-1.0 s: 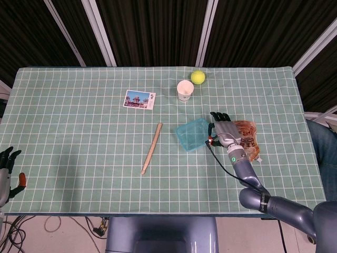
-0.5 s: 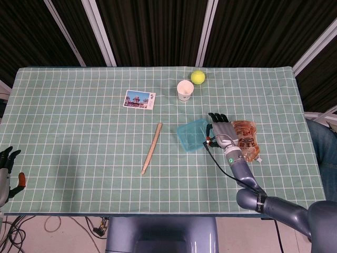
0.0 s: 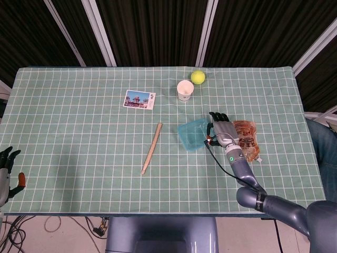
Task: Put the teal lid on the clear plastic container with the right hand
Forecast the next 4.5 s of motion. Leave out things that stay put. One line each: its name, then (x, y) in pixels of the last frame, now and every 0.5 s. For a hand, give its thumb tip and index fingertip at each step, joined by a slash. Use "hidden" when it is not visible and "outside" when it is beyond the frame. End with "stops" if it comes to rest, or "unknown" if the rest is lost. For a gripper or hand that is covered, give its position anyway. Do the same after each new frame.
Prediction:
right robot hand: (208, 137)/(208, 134) (209, 136)/(209, 133) (208, 135)/(208, 133) (205, 136)/(205, 133) (205, 136)/(205, 133) (206, 136)/(206, 134) (206, 137)/(206, 134) (205, 133)/(204, 125) (219, 129)/(223, 100) (256, 163)/(263, 129)

